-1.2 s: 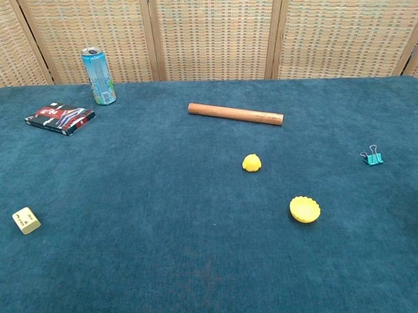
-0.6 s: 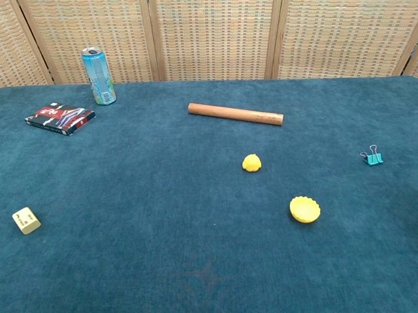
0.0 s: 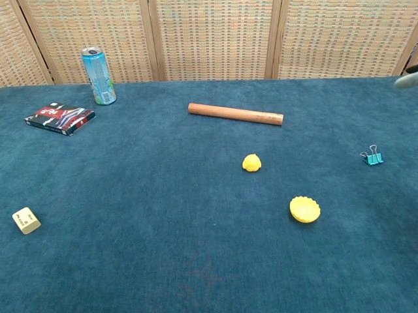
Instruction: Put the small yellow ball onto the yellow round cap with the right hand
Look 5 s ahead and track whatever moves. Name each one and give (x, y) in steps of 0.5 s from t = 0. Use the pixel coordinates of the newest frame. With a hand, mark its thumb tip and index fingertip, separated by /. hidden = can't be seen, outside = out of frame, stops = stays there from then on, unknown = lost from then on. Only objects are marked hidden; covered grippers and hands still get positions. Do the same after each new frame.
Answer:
small yellow ball: (251, 163) (251, 163) (251, 163) (251, 163) (251, 163) (253, 165) (254, 166) (276, 164) (304, 162) (306, 193) (300, 203)
right robot hand: (417, 141)/(396, 84) (314, 136)/(291, 91) (244, 159)/(227, 128) (244, 167)/(234, 145) (255, 169)/(246, 148) (255, 173)/(248, 155) (256, 174)/(250, 157) (279, 173)/(272, 155) (307, 172)/(299, 153) (310, 204)/(300, 183) (304, 213)/(294, 193)

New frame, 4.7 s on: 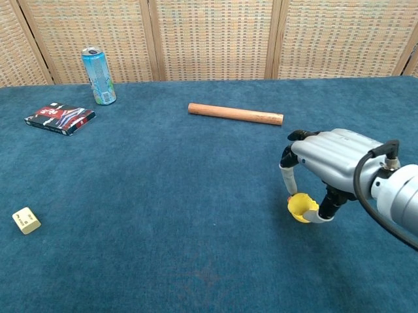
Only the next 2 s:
right robot hand: (305, 215)/(294, 194) (304, 212)/(294, 192) (305, 213)/(288, 185) (312, 198)/(287, 156) (323, 174)/(291, 119)

